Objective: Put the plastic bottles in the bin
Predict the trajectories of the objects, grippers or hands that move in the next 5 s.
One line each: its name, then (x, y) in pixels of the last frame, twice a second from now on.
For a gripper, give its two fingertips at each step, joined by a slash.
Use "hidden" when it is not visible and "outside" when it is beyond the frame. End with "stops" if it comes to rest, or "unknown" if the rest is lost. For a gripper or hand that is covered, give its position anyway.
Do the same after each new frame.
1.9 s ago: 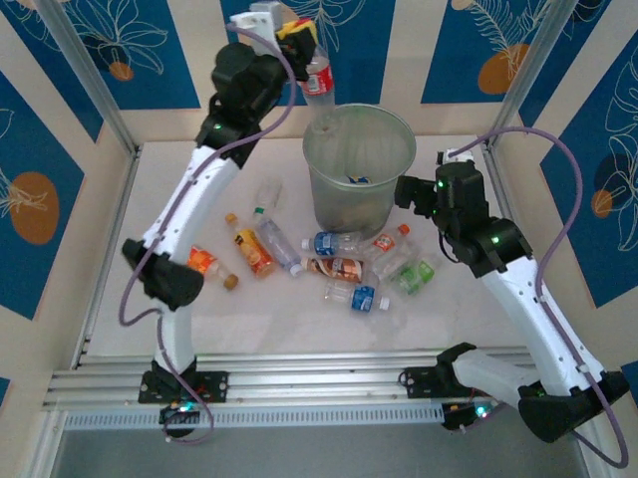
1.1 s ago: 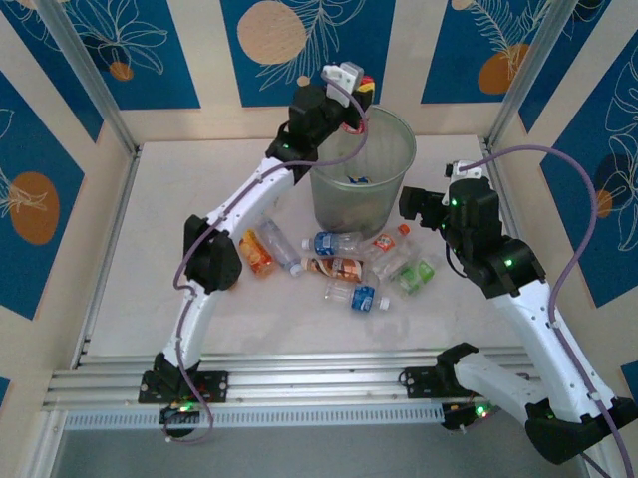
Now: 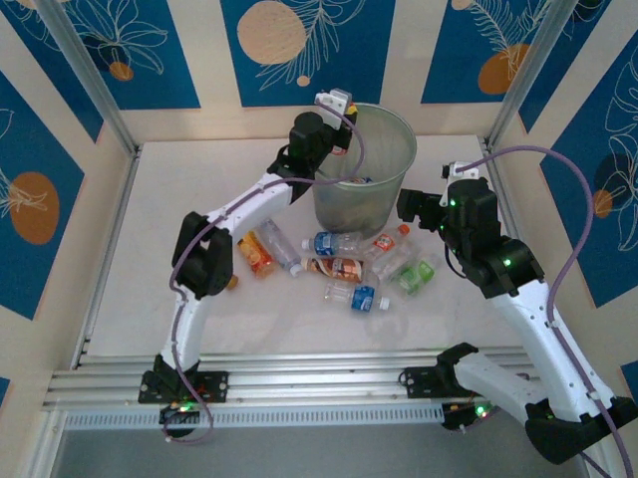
clear bottle with red label and red cap: (339, 146) (337, 149) (348, 157) (368, 164) (369, 164) (370, 164) (371, 165) (369, 167) (365, 163) (359, 157) (353, 154)
robot's left gripper: (346, 105)/(353, 108) (340, 108)/(347, 110) (329, 111)/(352, 117) (327, 95)/(352, 102) (302, 90)/(343, 98) (238, 125)/(281, 124) (180, 188)/(220, 177) (185, 197)/(224, 186) stops
robot's right gripper: (409, 192)/(452, 196) (409, 192)/(452, 196) (410, 192)/(453, 196) (410, 192)/(453, 196) (403, 174)/(442, 177) (382, 158)/(413, 162) (386, 158)/(409, 163) (361, 151)/(383, 155) (358, 166)/(379, 169) (352, 159)/(383, 164) (339, 137)/(370, 139)

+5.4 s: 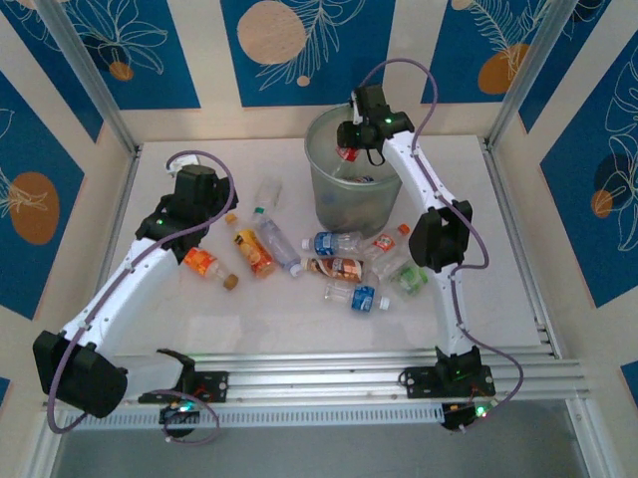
clear bottle with red label and red cap: (347, 155) (343, 155) (338, 155) (335, 153) stops
robot's right gripper: (344, 137)/(359, 136) (333, 142)/(348, 136) (328, 143)/(342, 135) (326, 142)/(340, 133) (320, 149)/(342, 133) (322, 128)/(351, 110) (373, 140)/(408, 139) (428, 252)/(456, 267) (420, 266)/(441, 285) (420, 260)/(440, 279) (418, 261)/(438, 279)

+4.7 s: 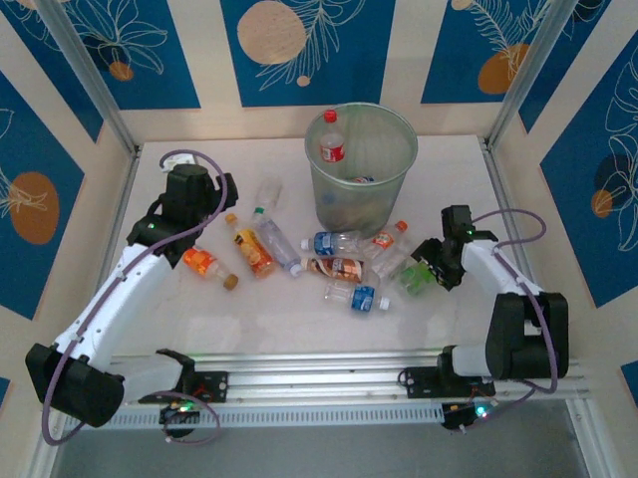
bottle with green label: (418, 276) (421, 275) (430, 252) (420, 187) (394, 166) (367, 146) (358, 141) (359, 147) stops
robot's right gripper: (420, 260)/(440, 278) (422, 262)/(437, 275) (439, 239)/(455, 250) (422, 137)/(443, 142) (379, 102)/(400, 102) (353, 110)/(371, 105) (354, 117)/(377, 112) (349, 119)/(380, 111) (345, 115)/(386, 109) (387, 187)/(428, 197) (390, 266)/(426, 282)

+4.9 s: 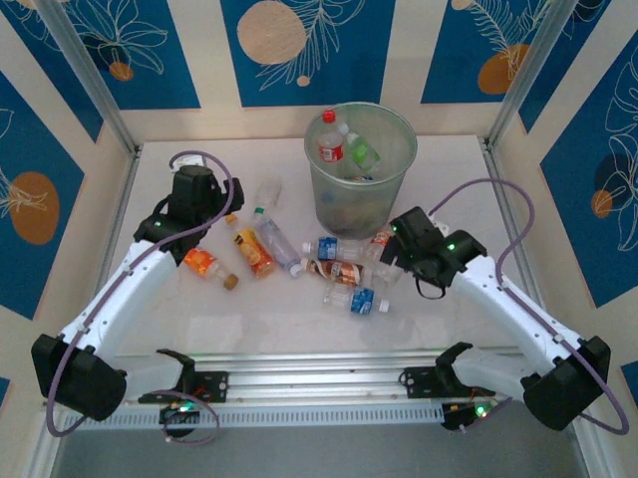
clear bottle with white and yellow label: (394, 264) (394, 264) (395, 267) (397, 271) (401, 276) (405, 271) (411, 244) (393, 219) (377, 180) (371, 150) (372, 152)
robot's left gripper: (192, 196)/(230, 186) (200, 217)/(237, 209) (201, 220)/(238, 212) (201, 220)/(238, 212) (199, 219)/(236, 211) (199, 214)/(236, 205) (222, 182)/(258, 178) (333, 137)/(353, 158) (365, 145)/(384, 161) (304, 111)/(344, 121) (271, 115)/(314, 121)
robot's right gripper: (394, 254)/(431, 268) (384, 273)/(418, 292) (384, 246)/(416, 263) (384, 246)/(409, 259) (399, 261)/(419, 274) (401, 262)/(414, 270) (409, 236)/(424, 239) (382, 225)/(397, 220) (368, 187)/(383, 178) (362, 135)/(380, 127) (370, 109)/(387, 105)

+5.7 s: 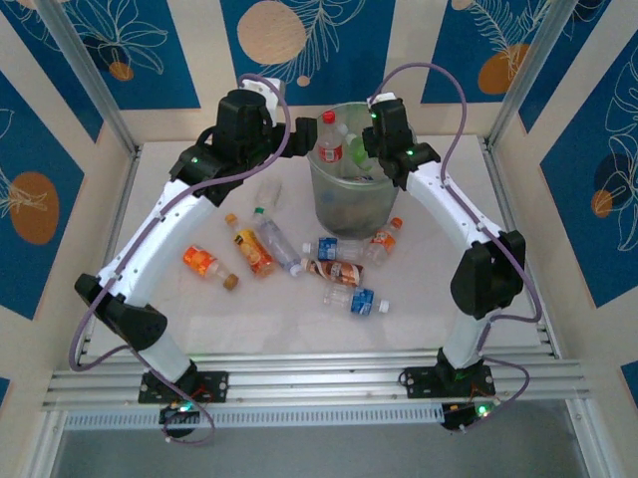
clear bottle with red label and red cap: (332, 151) (330, 153) (328, 176) (328, 181) stops
bottle with green label: (358, 150) (356, 152) (349, 159) stops
clear bottle with white and yellow label: (374, 154) (371, 158) (373, 169) (375, 175) stops
orange-label bottle with brown cap: (209, 266) (209, 266) (209, 266) (209, 266) (209, 266) (209, 266) (209, 266) (210, 265) (213, 261) (209, 249) (234, 181)
robot's left gripper: (266, 119)/(308, 123) (261, 118)/(304, 122) (260, 120)/(302, 124) (253, 129)/(295, 132) (215, 177)/(255, 173) (198, 247)/(232, 231) (193, 265)/(223, 244) (196, 270)/(220, 251) (202, 269)/(218, 256) (196, 254)/(212, 242) (226, 178)/(245, 171)
robot's right gripper: (376, 132)/(392, 128) (368, 143)/(387, 137) (367, 135)/(395, 125) (362, 131)/(393, 120) (377, 162)/(422, 155) (394, 222)/(438, 223) (393, 234)/(435, 236) (392, 233)/(434, 237) (395, 232)/(437, 236) (399, 230)/(441, 236) (399, 233)/(441, 240)

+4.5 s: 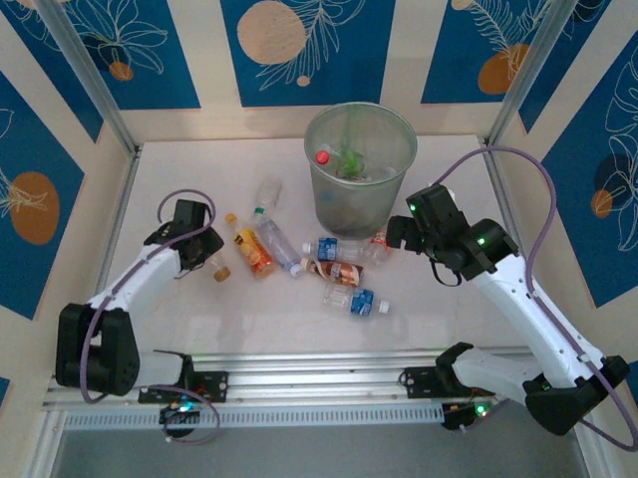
orange-label bottle with brown cap: (209, 249) (234, 181) (292, 108) (343, 97) (360, 113) (357, 129) (354, 146) (354, 162) (354, 178) (354, 191) (354, 191)
robot's left gripper: (196, 254)/(212, 242) (225, 180)/(244, 173) (287, 88)/(307, 89) (341, 81)/(360, 87) (360, 121)/(376, 130) (352, 134)/(369, 143) (350, 135)/(369, 145) (348, 134)/(369, 145) (333, 127)/(365, 140) (262, 150)/(302, 154) (213, 195)/(256, 192)
robot's right gripper: (399, 230)/(441, 236) (399, 233)/(441, 240) (401, 232)/(442, 241) (400, 231)/(441, 241) (401, 233)/(442, 242) (401, 233)/(442, 242) (401, 233)/(442, 242) (402, 232)/(443, 242) (403, 243)/(444, 254) (384, 263)/(414, 277) (382, 239)/(404, 257)

